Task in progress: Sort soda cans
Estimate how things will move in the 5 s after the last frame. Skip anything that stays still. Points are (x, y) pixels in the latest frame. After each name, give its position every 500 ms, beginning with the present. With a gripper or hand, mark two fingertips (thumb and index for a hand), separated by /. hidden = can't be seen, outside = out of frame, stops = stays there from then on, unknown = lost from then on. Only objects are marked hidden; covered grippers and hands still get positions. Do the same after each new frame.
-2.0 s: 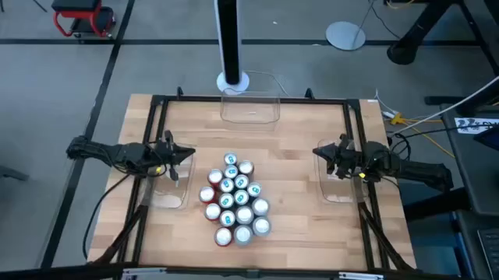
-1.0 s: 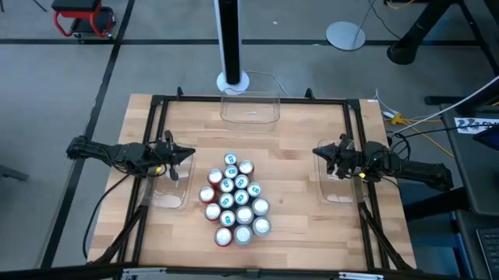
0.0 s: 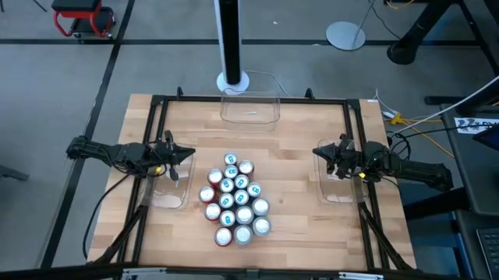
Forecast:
clear plastic bin: (170, 177) (170, 177) (170, 177) (170, 177) (170, 177) (170, 177) (170, 177) (170, 177) (170, 177) (171, 170) (176, 152)
robot's left gripper: (195, 150)/(196, 151) (195, 150)/(196, 151) (195, 149)/(195, 149) (188, 140)/(188, 140) (188, 122)/(188, 122) (188, 140)/(188, 141) (180, 139)/(182, 143) (183, 140)/(186, 149) (185, 141)/(185, 149) (187, 141)/(187, 141) (191, 121)/(191, 121)

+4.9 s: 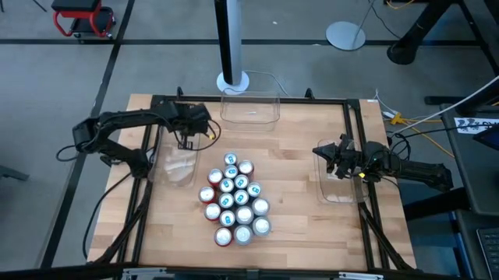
clear plastic bin: (175, 156) (178, 135) (179, 127) (184, 122) (188, 118) (190, 117) stops
hand on the left: outside (141, 276)/(140, 261) (144, 275)/(145, 259) (148, 271)/(151, 251) (149, 267)/(152, 245) (148, 266)/(151, 242) (148, 264)/(150, 240) outside outside outside outside
robot's left gripper: (191, 126)/(191, 126) (192, 100)/(192, 101) (193, 102)/(193, 103) (201, 99)/(201, 100) (201, 89)/(201, 89) (201, 86)/(202, 92) (204, 73)/(207, 81) (219, 87)/(223, 96) (221, 117)/(224, 126) (216, 126)/(219, 134) (216, 134)/(219, 141)
robot's right gripper: (312, 151)/(312, 151) (312, 151)/(312, 151) (312, 150)/(313, 150) (313, 147)/(313, 147) (313, 148)/(313, 147) (313, 148)/(313, 147) (313, 147)/(313, 147) (315, 145)/(317, 141) (307, 129)/(310, 120) (285, 124)/(282, 113) (274, 126)/(271, 116)

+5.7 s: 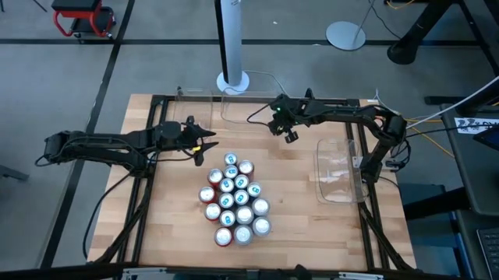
clear plastic bin: (250, 109) (252, 111) (257, 118) (264, 123) (265, 125) (263, 126) (262, 128) (261, 128) (258, 126) (253, 124) (252, 124)
clear plastic bin: (338, 171) (338, 171) (338, 171) (338, 171) (338, 171) (338, 171) (338, 171) (332, 166) (322, 159) stops
robot's right gripper: (274, 124)/(273, 122) (279, 121)/(279, 121) (289, 121)/(289, 121) (297, 120)/(297, 120) (290, 120)/(289, 120) (292, 112)/(287, 111) (299, 131)/(293, 125) (292, 129)/(290, 125) (287, 124)/(285, 120) (282, 118)/(280, 113) (273, 110)/(272, 106)

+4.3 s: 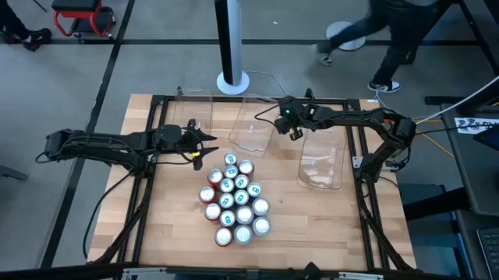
clear plastic bin: (322, 158) (322, 158) (322, 158) (322, 158) (322, 158) (322, 158) (322, 158) (317, 151) (318, 140) (321, 128) (326, 121)
robot's right gripper: (282, 119)/(280, 114) (275, 112)/(274, 107) (276, 109)/(275, 105) (305, 132)/(303, 127) (307, 168)/(301, 160) (322, 196)/(318, 182) (319, 198)/(315, 185) (319, 185)/(318, 182) (319, 165)/(319, 165) (331, 153)/(331, 153) (336, 148)/(336, 148)

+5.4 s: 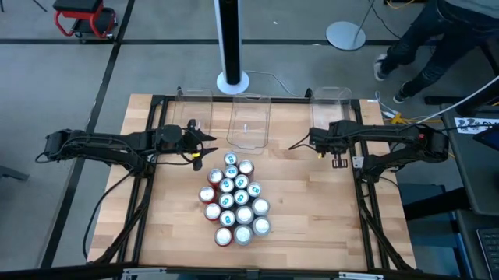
robot's right gripper: (336, 149)/(336, 148) (335, 152)/(335, 151) (334, 152)/(334, 151) (334, 149)/(333, 142) (300, 142)/(297, 134) (269, 151)/(266, 145) (265, 168)/(256, 154) (270, 193)/(258, 183) (265, 211)/(251, 202) (268, 212)/(249, 204) (272, 211)/(253, 204)

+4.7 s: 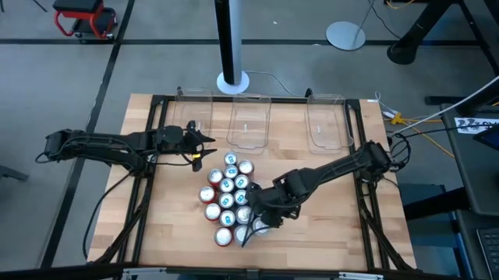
robot's right gripper: (273, 211)/(254, 203) (271, 212)/(252, 205) (269, 210)/(251, 203) (270, 213)/(252, 207) (269, 213)/(254, 207) (276, 206)/(261, 200) (288, 194)/(273, 186) (302, 166)/(290, 154) (319, 120)/(312, 106) (325, 109)/(326, 94) (330, 110)/(333, 97)

